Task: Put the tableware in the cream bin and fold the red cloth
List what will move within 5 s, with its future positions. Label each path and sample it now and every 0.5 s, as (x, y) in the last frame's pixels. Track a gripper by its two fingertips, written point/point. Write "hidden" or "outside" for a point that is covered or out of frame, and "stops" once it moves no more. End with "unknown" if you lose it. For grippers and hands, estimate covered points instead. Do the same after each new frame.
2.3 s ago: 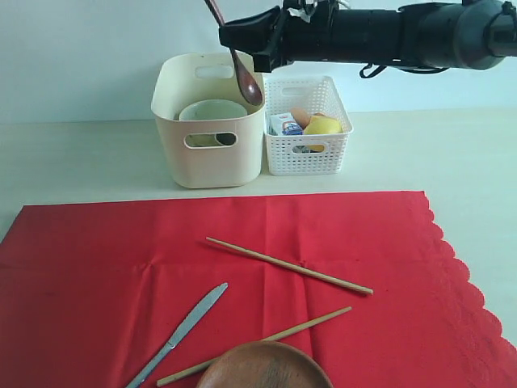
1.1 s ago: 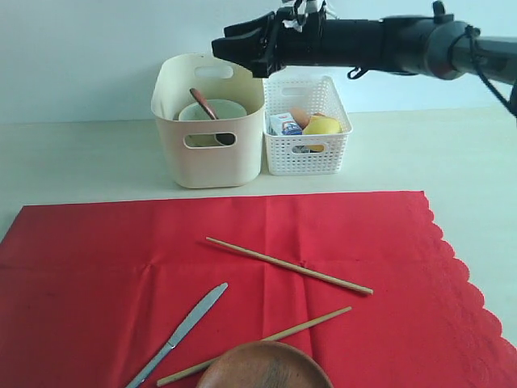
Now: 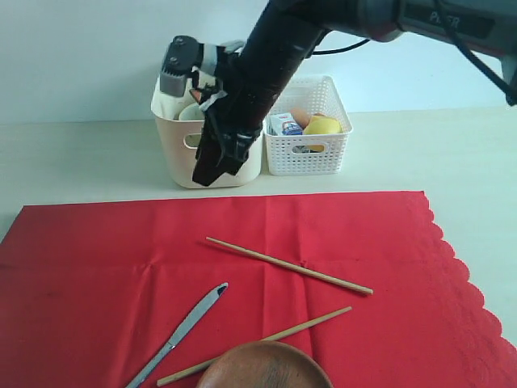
silver table knife: (172, 342) (172, 342) (172, 342) (172, 342) (177, 355) (172, 350) (158, 268) (155, 176) (170, 96) (181, 58) (186, 94)
robot's right gripper: (198, 182)/(202, 161) (177, 279)/(172, 250) (166, 367)/(154, 333) outside/(123, 366) outside/(122, 377) outside/(123, 381) (105, 320)/(101, 308) (115, 133)/(117, 122) (150, 18)/(153, 6) (142, 48)/(145, 38) (163, 77)/(166, 69)

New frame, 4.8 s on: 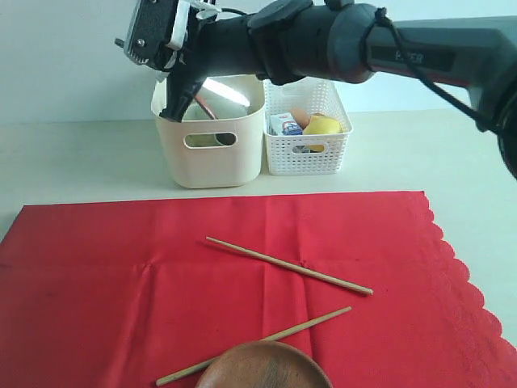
dark wooden spoon: (217, 126) (217, 126) (213, 126) (208, 126) stops
silver table knife: (183, 73) (191, 125) stops
wooden chopstick: (289, 266) (289, 266) (289, 266) (289, 266) (289, 266) (289, 266) (289, 266) (289, 266) (289, 265) (288, 264) (288, 251)
wooden chopstick: (254, 345) (254, 345) (254, 345) (254, 345) (254, 345) (254, 345) (254, 345) (254, 345) (253, 343) (250, 333) (263, 286)
brown wooden plate: (265, 386) (265, 386) (265, 386) (265, 386) (265, 386) (265, 386) (265, 386) (265, 386) (265, 386) (264, 386) (276, 378)
robot's right gripper: (150, 63)/(153, 54) (162, 89)/(170, 67) (140, 12)/outside (168, 58)/(184, 37) (229, 130)/(242, 110) (294, 270)/(291, 245) (312, 316)/(306, 286) (324, 333)/(323, 308) (305, 346)/(310, 316) (313, 333)/(311, 314) (317, 303)/(317, 299)

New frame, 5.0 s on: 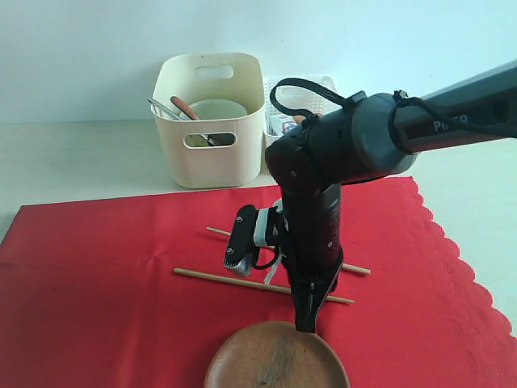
wooden chopstick: (288, 251) (291, 244) (289, 238) (287, 228) (287, 226) (287, 226) (287, 226) (291, 222) (297, 220) (288, 235) (289, 234)
wooden chopstick: (263, 286) (273, 254) (274, 244) (276, 252) stops
brown wooden plate: (276, 378) (286, 371) stops
robot's right gripper: (317, 303)/(317, 299) (324, 274)/(325, 270) (324, 264)/(325, 257) (317, 261)/(326, 234) (298, 262)/(315, 209) (294, 225)/(320, 180) (310, 236)/(320, 215) (314, 231)/(316, 228) (319, 231)/(320, 228) (311, 246)/(314, 238) (305, 255)/(314, 232)

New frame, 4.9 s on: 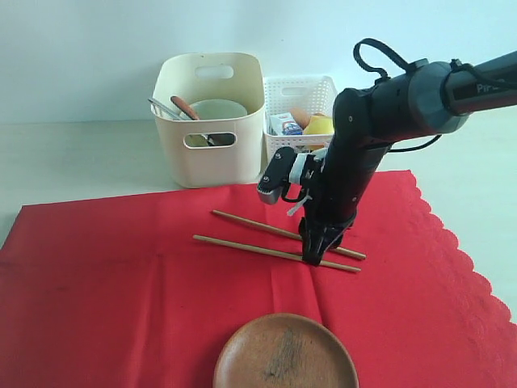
wooden chopstick: (289, 234) (289, 234) (289, 234) (288, 235) (286, 226) (255, 156) (200, 53) (190, 52) (183, 84) (189, 108) (190, 112)
wooden chopstick: (276, 253) (276, 253) (276, 253) (287, 238) (286, 229) (254, 158) (198, 55) (189, 53) (180, 82) (179, 99) (179, 102)
robot's right gripper: (309, 255)/(316, 235) (296, 268)/(312, 233) (296, 269)/(310, 239) (306, 253)/(308, 249) (309, 245)/(311, 242) (279, 198)/(281, 194) (213, 73)/(216, 70) (195, 61)/(198, 58) (195, 84)/(206, 73) (190, 57)/(208, 45) (256, 89)/(263, 86)

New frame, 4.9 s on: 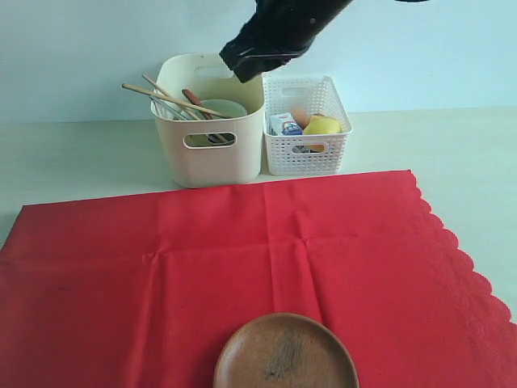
brown wooden plate: (286, 371) (286, 371) (286, 371) (286, 371) (286, 371) (285, 372) (282, 376) (270, 324) (224, 209) (217, 104) (214, 65)
robot's right gripper: (239, 77)/(251, 71) (302, 153)/(302, 153) (349, 274)/(350, 274) (338, 316)/(365, 301) (325, 347)/(351, 335) (316, 370)/(341, 358) (321, 371)/(334, 364) (301, 269)/(305, 266) (251, 145)/(255, 143) (230, 27)/(235, 26) (256, 31)/(260, 32)

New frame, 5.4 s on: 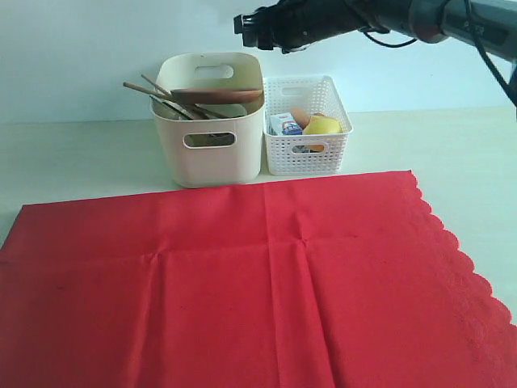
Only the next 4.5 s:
wooden chopstick: (189, 112) (198, 118) (204, 123) stops
wooden chopstick: (179, 102) (179, 113) (180, 122) stops
brown wooden plate: (217, 95) (216, 102) (215, 108) stops
robot's right gripper: (243, 39)/(266, 40) (276, 8)/(305, 2) (334, 33)/(366, 21) (380, 63)/(415, 49) (408, 143)/(447, 132) (425, 229)/(425, 229) (420, 239)/(420, 239) stops

